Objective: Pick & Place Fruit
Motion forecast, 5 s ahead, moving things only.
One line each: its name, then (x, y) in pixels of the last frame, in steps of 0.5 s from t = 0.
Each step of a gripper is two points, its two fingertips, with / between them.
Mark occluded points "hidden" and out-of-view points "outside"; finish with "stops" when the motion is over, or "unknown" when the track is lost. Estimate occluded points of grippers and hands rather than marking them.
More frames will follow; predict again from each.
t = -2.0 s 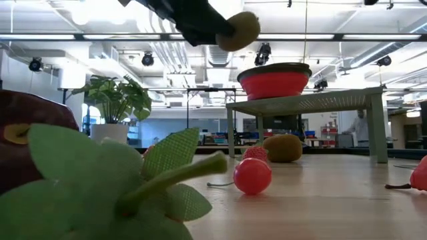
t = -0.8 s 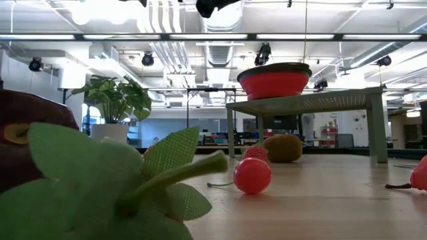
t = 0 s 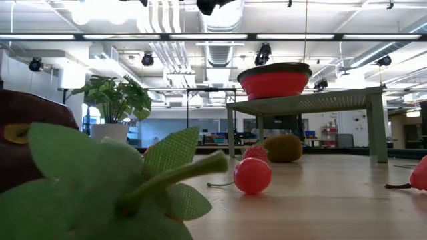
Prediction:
brown kiwi: hidden hidden (273, 31) (263, 43) (255, 53) (251, 63) hidden hidden hidden hidden hidden
robot's left gripper: outside (238, 19)/(246, 13) (234, 27)/(242, 22) (234, 28)/(243, 20) (236, 31)/(244, 21) (235, 35)/(242, 24) (236, 33)/(243, 23) (234, 35)/(241, 25) (202, 35)/(197, 26) (150, 24)/(128, 6) (108, 16)/outside
robot's right gripper: outside outside (267, 20)/(270, 26) (255, 36)/(259, 41) (249, 48)/(254, 52) (245, 62)/(250, 65) (250, 80)/(256, 83) (250, 69)/(258, 74) (255, 34)/(258, 40) (254, 14)/(254, 21) (255, 21)/(255, 25)

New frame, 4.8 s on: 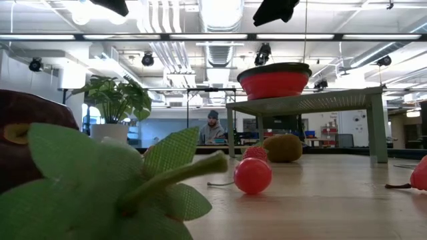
robot's left gripper: (125, 15)/outside (107, 16)/outside (110, 18)/outside (110, 21)/outside (112, 21)/outside (113, 21)/outside (106, 24)/outside (53, 62)/outside (52, 62)/outside (53, 75)/outside (51, 86)/outside
robot's right gripper: (254, 20)/(255, 24) (253, 20)/(253, 23) (253, 20)/(253, 22) (253, 20)/(253, 23) (253, 20)/(253, 22) (253, 20)/(253, 22) (254, 20)/(254, 24) (254, 22)/(254, 25) (252, 14)/(253, 19) (251, 10)/(253, 16) (251, 10)/(253, 16)

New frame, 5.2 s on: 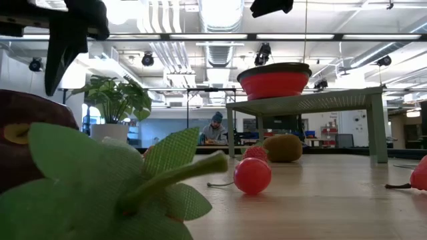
red apple: hidden hidden hidden hidden hidden (86, 65) (161, 18) (180, 17) (191, 6) (195, 1) hidden
robot's left gripper: (48, 93)/outside (41, 108)/outside (43, 128)/outside (30, 133)/outside (37, 120)/outside (114, 67)/(60, 58) (174, 23)/(162, 2) (185, 26)/(181, 7) (193, 8)/outside (194, 4)/outside (196, 3)/outside
robot's right gripper: (251, 10)/(253, 16) (251, 11)/(253, 15) (252, 12)/(252, 15) (250, 11)/(251, 12) (250, 11)/(251, 13) (251, 10)/(251, 13) (265, 13)/(258, 14) (263, 16)/(255, 14) (260, 14)/(248, 6) (251, 2)/outside outside

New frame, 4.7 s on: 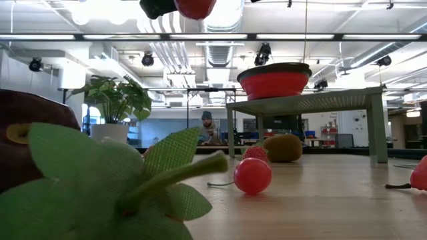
red apple: (195, 1) hidden hidden hidden hidden hidden hidden hidden hidden (268, 10) (270, 30)
robot's left gripper: (195, 5)/outside outside (223, 1)/outside outside outside outside outside outside outside outside outside
robot's right gripper: (251, 0)/outside outside outside outside outside outside outside outside outside (260, 27)/(266, 23) (261, 46)/(266, 48)

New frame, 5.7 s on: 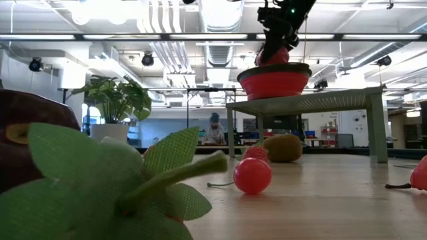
red apple: (273, 59) (273, 73) stops
robot's left gripper: outside outside outside (177, 25)/(166, 3) (155, 57)/(143, 53) (160, 99)/(151, 99) (154, 133)/(145, 135) (153, 154)/(146, 158) (154, 154)/(149, 157) (154, 149)/(153, 150) (203, 61)/(205, 59)
robot's right gripper: (261, 62)/(269, 65) (262, 61)/(268, 66) (262, 44)/(270, 52) (269, 17)/(273, 28) (277, 17)/(279, 29) (284, 31)/(285, 41) (284, 28)/(285, 38) (285, 31)/(286, 40) (285, 31)/(286, 40) (288, 32)/(288, 41) (295, 16)/(304, 21)

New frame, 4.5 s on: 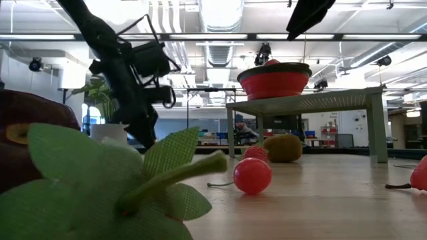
small red cherry: hidden hidden (225, 33) (242, 51) hidden hidden hidden hidden hidden hidden hidden
robot's left gripper: (154, 149)/(153, 150) (203, 61)/(205, 59) (233, 23)/(236, 21) (247, 55)/(250, 54) (247, 58)/(250, 58) (243, 55)/(248, 57) (207, 22)/(205, 17) (160, 4)/outside (102, 2)/outside (35, 77)/outside (9, 118)/outside
robot's right gripper: (288, 32)/(288, 41) (295, 16)/(304, 21) (301, 5)/(311, 13) stops

